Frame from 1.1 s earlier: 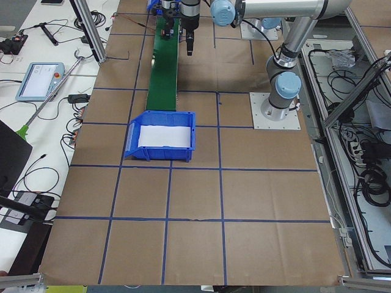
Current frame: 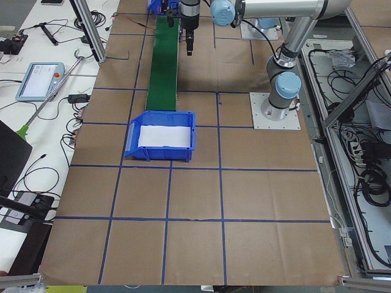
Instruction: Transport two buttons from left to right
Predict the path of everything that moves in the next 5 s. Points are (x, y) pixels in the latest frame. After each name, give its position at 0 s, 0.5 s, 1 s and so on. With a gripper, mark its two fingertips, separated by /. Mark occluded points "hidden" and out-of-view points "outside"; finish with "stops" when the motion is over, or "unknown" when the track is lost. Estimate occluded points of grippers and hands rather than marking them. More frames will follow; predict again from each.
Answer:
robot's right gripper: (167, 15)/(168, 11) outside outside outside outside outside (166, 2)/outside (167, 1)/outside outside outside outside

